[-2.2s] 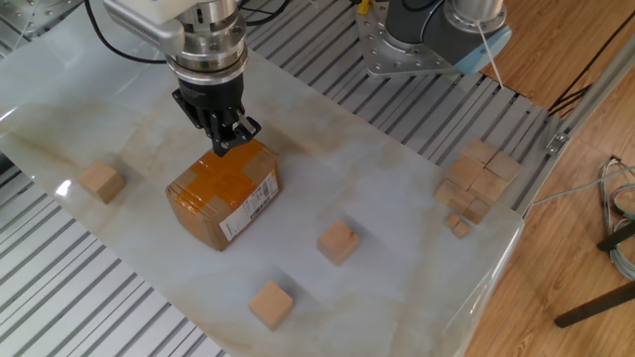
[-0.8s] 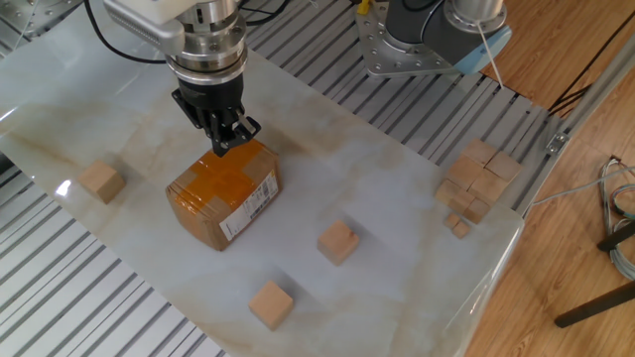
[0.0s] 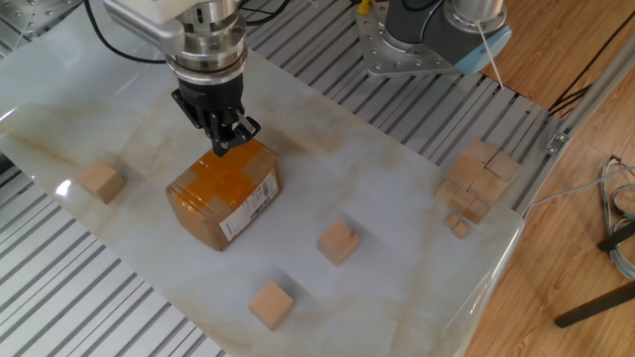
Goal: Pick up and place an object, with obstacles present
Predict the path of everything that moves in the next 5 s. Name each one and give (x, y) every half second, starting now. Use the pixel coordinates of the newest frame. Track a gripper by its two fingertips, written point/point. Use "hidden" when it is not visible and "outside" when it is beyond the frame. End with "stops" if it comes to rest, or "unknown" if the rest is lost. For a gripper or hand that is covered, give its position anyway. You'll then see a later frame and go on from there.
gripper: (222, 149)/(221, 148) (222, 149)/(221, 148) (222, 149)/(221, 148) (223, 151)/(222, 150) (226, 154)/(226, 154) (236, 161)/(209, 143) (236, 160)/(203, 140) (237, 159)/(204, 140) (237, 159)/(203, 140) (240, 157)/(206, 139) (242, 156)/(209, 138)

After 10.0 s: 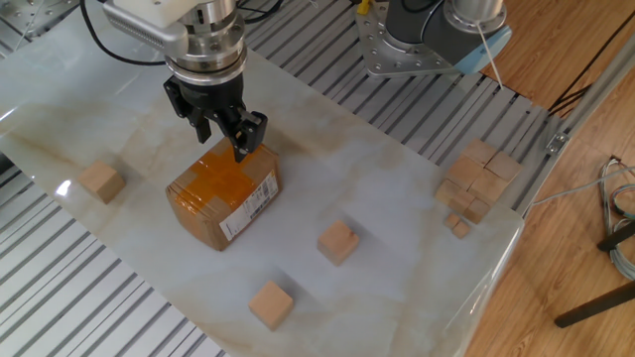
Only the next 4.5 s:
gripper: (240, 154)/(207, 136) (240, 154)/(207, 136) (240, 153)/(207, 136) (239, 152)/(206, 135) (238, 151)/(206, 134) (237, 151)/(205, 134) (237, 149)/(205, 133) (242, 158)/(213, 144) (246, 172)/(213, 159) (265, 192)/(228, 178)

